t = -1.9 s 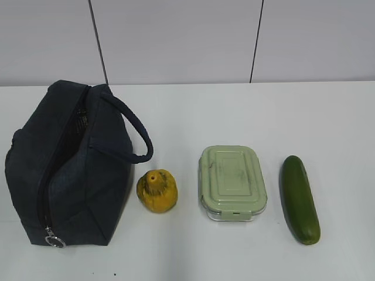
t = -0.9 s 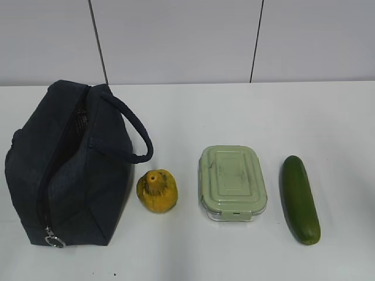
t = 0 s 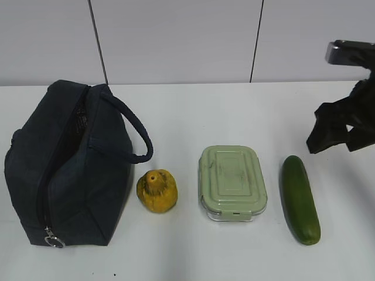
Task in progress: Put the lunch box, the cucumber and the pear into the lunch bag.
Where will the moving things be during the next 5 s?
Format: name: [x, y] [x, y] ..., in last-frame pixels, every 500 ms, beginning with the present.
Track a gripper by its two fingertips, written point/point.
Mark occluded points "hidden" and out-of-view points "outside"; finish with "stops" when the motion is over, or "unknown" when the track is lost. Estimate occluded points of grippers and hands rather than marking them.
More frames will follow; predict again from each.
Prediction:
dark blue lunch bag: [71, 165] [71, 165] [71, 165] [71, 165] [71, 165] [71, 165] [71, 165] [71, 166] [73, 162] [78, 152] [79, 152]
green cucumber: [300, 200] [299, 200] [296, 200] [303, 201] [317, 190] [314, 121] [232, 99] [148, 79] [79, 86] [80, 134] [80, 148]
robot's left gripper: outside outside outside outside outside outside outside/[12, 139] [24, 164]/[33, 162] [37, 157]/[38, 156] [47, 143]/[47, 142] [47, 142]/[47, 142]
robot's right gripper: [311, 147]/[343, 145] [277, 173]/[308, 172] [274, 177]/[304, 176] [277, 189]/[303, 188] [288, 181]/[309, 177] [286, 115]/[308, 112] [227, 65]/[246, 72] [133, 48]/[154, 60] [43, 46]/[66, 65] [70, 117]/[91, 126] [63, 103]/[92, 120]

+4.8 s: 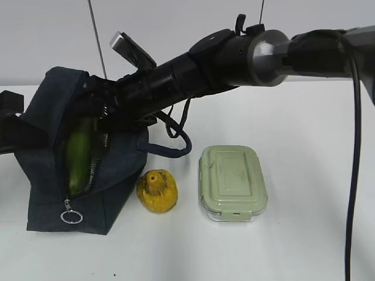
lunch box with green lid: [233, 183] [233, 183] [233, 183] [233, 183] [233, 183] [233, 183] [233, 183] [233, 183] [231, 184] [229, 184] [225, 178]
robot's right gripper: [68, 116]/[97, 128] [108, 68]/[126, 88] [204, 81]/[218, 93] [256, 120]/[268, 121] [269, 139]/[279, 145] [266, 161]/[273, 166] [262, 147]/[276, 156] [252, 166]/[269, 181] [240, 178]/[256, 191] [241, 176]/[250, 185] [238, 172]/[246, 181]

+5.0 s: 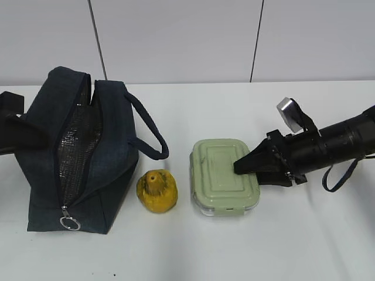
lunch box with green lid: [224, 177] [221, 148] [213, 60] [99, 49] [94, 102] [119, 120] [115, 127] [104, 140] [109, 147] stops
robot's right gripper: [237, 170]/[246, 179] [235, 146]/[243, 156] [232, 57]/[239, 71] [108, 16]/[122, 33] [112, 102]/[127, 110] [135, 112]/[151, 118] [124, 116]/[142, 119] [98, 119]/[123, 122] [99, 103]/[124, 105] [155, 111]/[177, 105] [190, 131]/[205, 125]

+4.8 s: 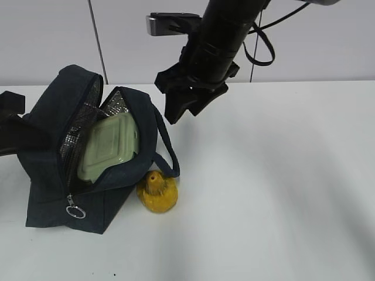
robot's right gripper: [169, 118]/[189, 112] [216, 176]/[229, 168] [184, 208]/[194, 200] [172, 201]/[187, 188] [167, 217]/[181, 196] [154, 191]/[168, 170] [152, 181]/[166, 160] [160, 207]/[171, 182] [155, 203]/[165, 179] [150, 204]/[162, 180] [142, 185]/[154, 163]

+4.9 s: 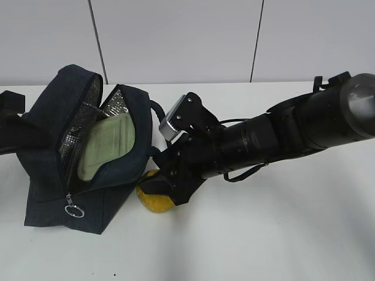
dark blue lunch bag: [82, 150] [82, 150] [82, 150] [82, 150] [82, 150] [82, 150] [82, 150] [82, 150] [82, 150] [84, 149] [97, 146]
lunch box with green lid: [108, 149] [109, 149] [109, 149] [110, 149] [110, 149] [110, 149] [110, 149] [110, 151] [110, 151] [111, 151] [121, 147]
yellow pear: [157, 191] [159, 194] [161, 197] [163, 201] [170, 204] [149, 147] [110, 104] [100, 137] [89, 150] [90, 150] [98, 149]
robot's right gripper: [144, 188]/[156, 165] [144, 192]/[155, 170] [148, 183]/[155, 172] [156, 193]/[162, 182] [163, 193]/[167, 181] [151, 137]/[157, 124] [110, 71]/[120, 64] [91, 104]/[106, 97] [116, 74]/[137, 73] [141, 105]/[164, 106] [140, 129]/[160, 132]

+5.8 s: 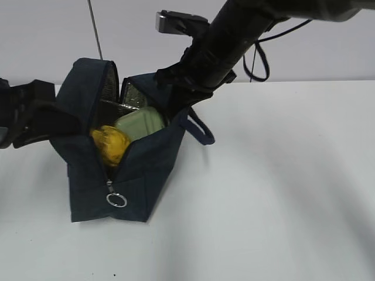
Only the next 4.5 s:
dark blue lunch bag: [118, 140] [149, 141] [180, 142] [190, 141] [192, 140] stops
lunch box with green lid: [138, 140] [166, 141] [194, 142] [202, 143] stops
yellow pear: [111, 146] [137, 152] [163, 157] [170, 158] stops
robot's left gripper: [77, 128]/[77, 128] [141, 128]/[141, 128] [150, 135]/[150, 135] [156, 130]/[156, 130] [161, 127]/[161, 127] [162, 131]/[173, 126] [160, 137]/[171, 135] [157, 136]/[165, 136] [153, 141]/[165, 144] [149, 152]/[156, 157]
robot's right gripper: [171, 109]/[171, 109] [232, 94]/[233, 94] [218, 109]/[231, 103] [212, 94]/[237, 84] [225, 59]/[246, 52] [246, 96]/[264, 88] [225, 196]/[237, 179] [211, 235]/[222, 219] [201, 237]/[211, 222] [196, 229]/[205, 212]

